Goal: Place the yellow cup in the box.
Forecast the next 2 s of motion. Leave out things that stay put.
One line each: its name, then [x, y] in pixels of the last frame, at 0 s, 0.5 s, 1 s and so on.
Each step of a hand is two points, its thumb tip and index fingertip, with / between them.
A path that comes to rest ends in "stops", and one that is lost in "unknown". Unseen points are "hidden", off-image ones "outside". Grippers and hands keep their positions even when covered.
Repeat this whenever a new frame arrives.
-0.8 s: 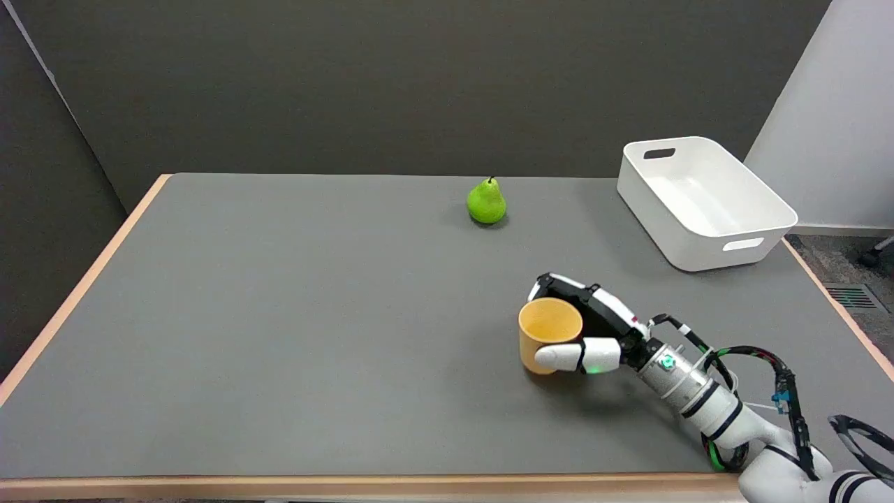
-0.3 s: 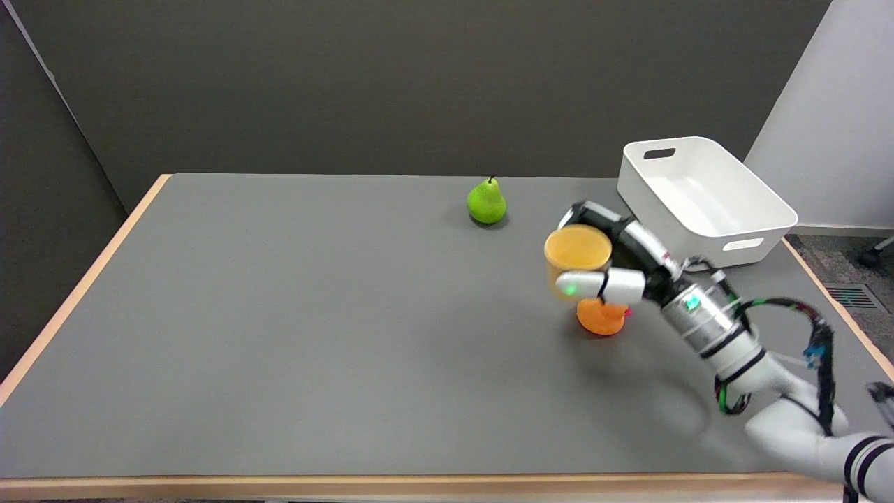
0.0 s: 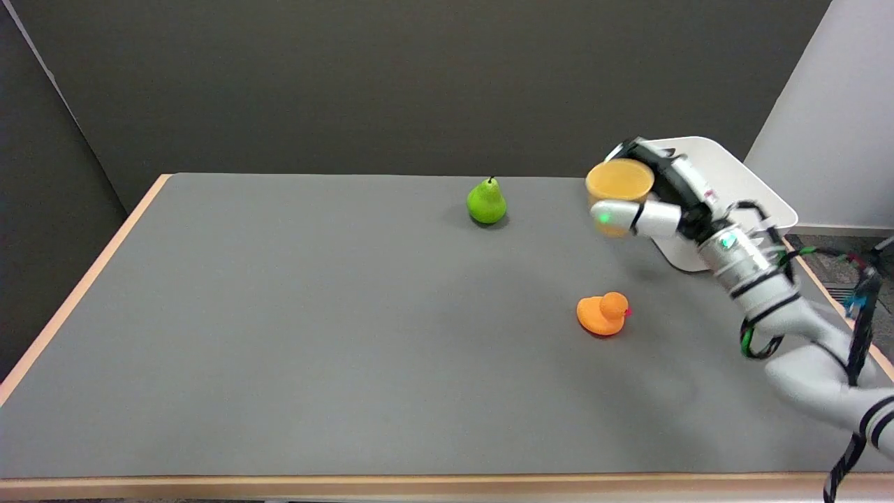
yellow cup: [619, 197] [668, 171] [706, 157] [703, 170] [690, 189]
white and black robot hand: [595, 211]/[608, 159] [640, 174]/[664, 136] [676, 151]/[709, 126] [679, 165]/[710, 138] [671, 154]/[703, 122]

